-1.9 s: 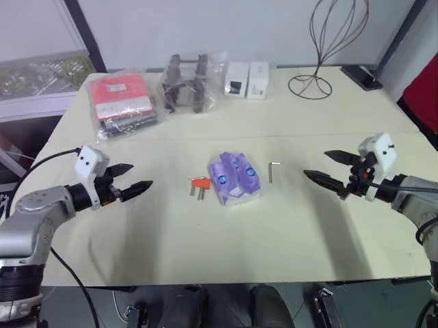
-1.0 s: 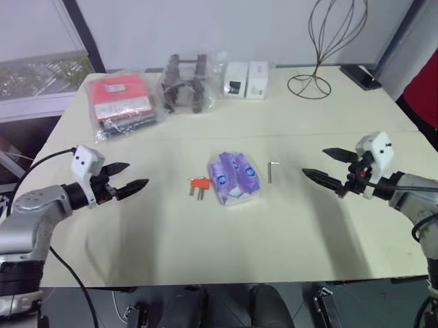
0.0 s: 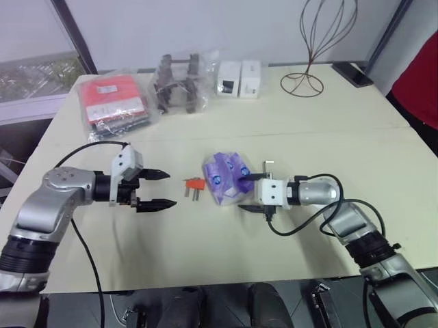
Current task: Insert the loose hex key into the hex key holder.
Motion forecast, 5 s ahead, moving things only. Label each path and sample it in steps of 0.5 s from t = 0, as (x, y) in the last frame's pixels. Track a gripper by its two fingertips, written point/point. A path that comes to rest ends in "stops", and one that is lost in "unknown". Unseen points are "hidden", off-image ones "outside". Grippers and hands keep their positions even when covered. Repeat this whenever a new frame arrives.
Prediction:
purple tissue pack: (228, 178) (229, 178) (273, 162) (316, 147) (335, 141) (333, 142) (328, 141) (325, 140) stops
orange hex key holder: (195, 186) (196, 186) (196, 186) (196, 185) (196, 185) (194, 186) (190, 186) (187, 188) (216, 141) (222, 122) (223, 121)
silver hex key: (266, 169) (267, 169) (267, 169) (267, 169) (267, 169) hidden (261, 169) (259, 168) stops
left gripper: (170, 176)/(177, 202) (170, 178)/(177, 204) (183, 171)/(191, 196) (196, 163)/(204, 188) (179, 160)/(188, 185) (158, 163)/(168, 189) (153, 165)/(165, 192) (153, 166)/(165, 192) (165, 146)/(177, 168) (199, 124)/(208, 142) (219, 114)/(228, 129)
right gripper: (237, 179)/(237, 206) (240, 188)/(240, 195) (278, 169)/(275, 176) (316, 149)/(310, 157) (284, 138)/(273, 159) (223, 152)/(214, 181) (201, 171)/(196, 194) (193, 179)/(191, 193) (220, 132)/(221, 146) (227, 113)/(231, 126) (229, 112)/(233, 126)

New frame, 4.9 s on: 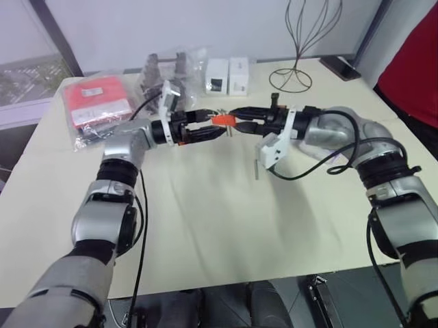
orange hex key holder: (223, 121) (224, 121) (224, 123) (225, 125) (218, 129) (204, 141) (198, 150) (201, 150) (200, 150) (208, 139) (218, 129)
silver hex key: (257, 168) (257, 168) (258, 168) (258, 168) (258, 168) (261, 168) (263, 168) hidden hidden (240, 79) (233, 84)
left gripper: (218, 113)/(227, 130) (223, 119)/(231, 127) (227, 116)/(233, 125) (230, 115)/(235, 123) (223, 122)/(229, 128) (209, 136)/(215, 142) (204, 146)/(210, 152) (207, 146)/(213, 151) (206, 144)/(213, 150) (214, 133)/(220, 140) (224, 123)/(230, 130)
right gripper: (229, 112)/(233, 126) (230, 112)/(233, 126) (230, 114)/(233, 128) (230, 115)/(232, 129) (242, 110)/(240, 134) (261, 125)/(246, 153) (264, 146)/(244, 168) (255, 142)/(242, 163) (253, 150)/(250, 156) (244, 91)/(240, 95) (235, 73)/(230, 76)

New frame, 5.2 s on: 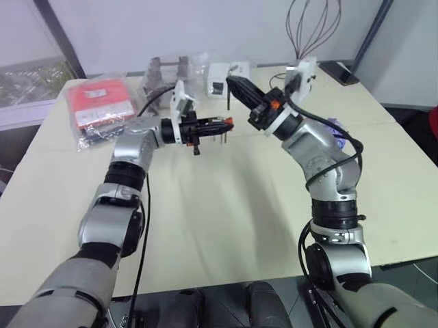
purple tissue pack: (324, 142) (324, 142) (324, 142) (324, 142) (324, 142) (324, 142) (324, 142) (325, 142) (327, 143) (331, 144) (334, 146)
orange hex key holder: (222, 125) (222, 121) (222, 121) (224, 123) (224, 123) (223, 122) (221, 121) (221, 115) (218, 126) (218, 179) (213, 189)
silver hex key: (229, 87) (229, 91) (230, 92) (230, 93) (230, 95) (231, 97) (230, 98) (231, 98) (227, 125) (227, 182) (220, 191)
left gripper: (228, 120)/(234, 126) (227, 115)/(233, 121) (228, 115)/(234, 121) (229, 117)/(235, 123) (230, 117)/(236, 123) (229, 116)/(234, 122) (227, 115)/(233, 122) (226, 109)/(232, 115) (223, 120)/(230, 126) (224, 172)/(229, 176) (213, 180)/(227, 187)
right gripper: (231, 76)/(226, 79) (230, 80)/(225, 83) (231, 81)/(226, 84) (229, 83)/(225, 85) (231, 85)/(226, 88) (232, 87)/(227, 90) (233, 93)/(227, 97) (240, 106)/(228, 116) (240, 140)/(229, 159) (246, 151)/(234, 172) (247, 150)/(233, 170)

